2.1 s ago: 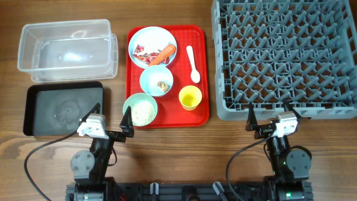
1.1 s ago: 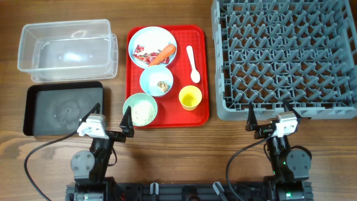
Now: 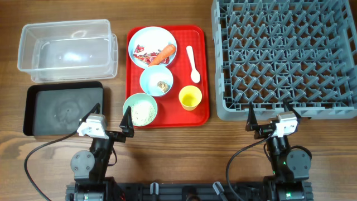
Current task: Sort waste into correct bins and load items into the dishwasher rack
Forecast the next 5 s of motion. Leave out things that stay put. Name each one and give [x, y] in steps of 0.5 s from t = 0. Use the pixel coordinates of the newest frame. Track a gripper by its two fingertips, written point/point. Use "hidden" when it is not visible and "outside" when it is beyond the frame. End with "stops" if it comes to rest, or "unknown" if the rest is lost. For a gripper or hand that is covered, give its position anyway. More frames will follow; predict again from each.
robot's left gripper: [100, 104]/[128, 107] [100, 104]/[128, 107] [100, 104]/[128, 107] [99, 102]/[126, 104] [93, 76]/[122, 75] [102, 36]/[131, 31] [123, 20]/[149, 16] [134, 35]/[157, 28] [141, 59]/[160, 47] [150, 53]/[150, 53] [150, 49]/[150, 49]
robot's right gripper: [252, 102]/[282, 100] [252, 102]/[282, 100] [252, 102]/[282, 100] [255, 98]/[286, 94] [261, 80]/[298, 70] [251, 39]/[287, 29] [241, 45]/[272, 38] [241, 55]/[272, 49] [241, 61]/[271, 55] stops

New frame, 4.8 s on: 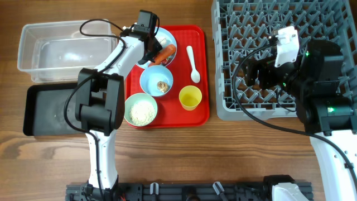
crumpled white napkin: [155, 42] [156, 41] [156, 41] hidden hidden hidden hidden [95, 45] [91, 55] stops
robot's left gripper: [150, 52]/[150, 52] [133, 20]/[133, 20] [138, 33]/[154, 24] [148, 45]/[162, 38] [155, 46]/[155, 46] [137, 29]/[137, 29] [82, 45]/[87, 40] [78, 59]/[97, 40] [85, 49]/[98, 32] [139, 51]/[160, 39] [140, 60]/[157, 45]

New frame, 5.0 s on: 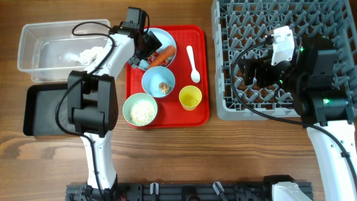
red wrapper: [150, 54] [151, 55] [153, 54] [151, 49] [145, 37] [94, 47] [89, 58] [86, 64] stops
carrot: [162, 57] [162, 57] [162, 57] [160, 56] [159, 55] [159, 55] [159, 55] [159, 55] [159, 54] [157, 50] [154, 42]
robot's left gripper: [140, 60]/[157, 46] [142, 57]/[152, 47] [145, 52]/[145, 52] [144, 45]/[144, 45] [134, 30]/[134, 30] [68, 45]/[68, 45] [64, 52]/[85, 34] [141, 36]/[166, 42] [144, 50]/[166, 57] [152, 55]/[157, 56] [154, 52]/[156, 52]

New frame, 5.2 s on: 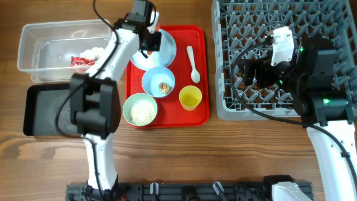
carrot: [153, 39] [119, 53] [61, 84] [69, 99] [76, 114] stops
robot's left gripper: [151, 41]/[154, 41] [114, 50]/[118, 49] [58, 86]/[60, 83] [80, 118]/[81, 115] [81, 124]/[89, 99] [89, 94]/[108, 74] [150, 98]/[174, 97] [157, 108]/[166, 108] [159, 110]/[160, 110] [158, 110]/[158, 110] [155, 102]/[155, 102]

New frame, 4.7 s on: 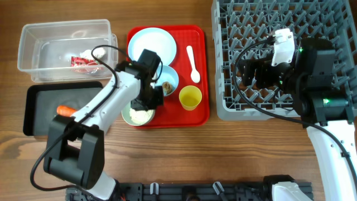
green bowl: [138, 109] [140, 106] [126, 98] [106, 92] [91, 92] [81, 95] [74, 96] [71, 93] [67, 90] [64, 88] [63, 86]
white rice: [141, 112] [142, 108] [128, 100] [104, 96] [89, 97] [79, 102] [75, 110] [77, 111] [79, 110] stops
robot's left gripper: [155, 107]/[155, 107] [154, 102]/[154, 102] [139, 92]/[139, 92] [112, 85]/[112, 84] [94, 83]/[94, 83] [78, 89]/[78, 89] [71, 91]/[71, 91] [66, 85]/[66, 85] [62, 82]/[62, 82] [54, 85]/[54, 85] [52, 83]/[52, 83]

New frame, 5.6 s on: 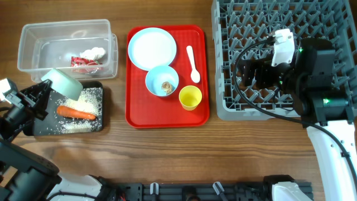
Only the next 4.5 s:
green bowl: [62, 84] [104, 78] [144, 97] [154, 108] [154, 111] [148, 109] stops
small blue bowl: [162, 81] [162, 81] [162, 81] [162, 81] [163, 80] [163, 80] [163, 80] [161, 80] [157, 74] [133, 82]
robot's left gripper: [50, 81]/[50, 81] [91, 72]/[91, 72] [155, 94]/[155, 94] [159, 110]/[160, 110] [155, 110]/[166, 112] [159, 71]/[176, 76] [173, 78]/[184, 82] [175, 83]/[176, 83] [173, 70]/[173, 70] [159, 73]/[159, 73]

